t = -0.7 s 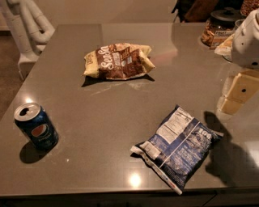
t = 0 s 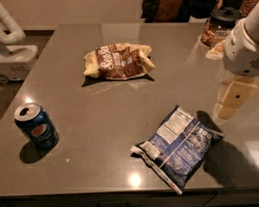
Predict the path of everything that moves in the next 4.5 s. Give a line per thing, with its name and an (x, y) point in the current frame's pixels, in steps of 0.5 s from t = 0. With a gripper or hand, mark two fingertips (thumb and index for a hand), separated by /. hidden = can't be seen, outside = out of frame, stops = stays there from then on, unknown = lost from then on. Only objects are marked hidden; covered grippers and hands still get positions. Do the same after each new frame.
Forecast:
blue chip bag: (178, 147) (178, 147) (178, 147) (178, 147) (178, 146) (179, 122) (179, 98) (174, 87) (169, 76) (166, 69)
robot gripper: (206, 56)/(219, 121) (185, 78)/(215, 142) (172, 95)/(212, 156) (167, 108)/(207, 160) (170, 116)/(196, 152) (176, 99)/(192, 123) (183, 83)/(188, 94) (179, 71)/(183, 82) (175, 59)/(179, 69) (172, 51)/(176, 61)
human hand on the left: outside outside outside outside (38, 41)/(35, 46) (33, 39)/(29, 44) (29, 38)/(23, 42) (21, 37)/(16, 42) (12, 35)/(9, 41) (7, 34)/(4, 40)
human hand on the right: (221, 4)/(217, 9) (181, 4)/(177, 10) (148, 5)/(145, 12) (117, 6)/(114, 11) (82, 2)/(79, 6) outside outside outside outside outside

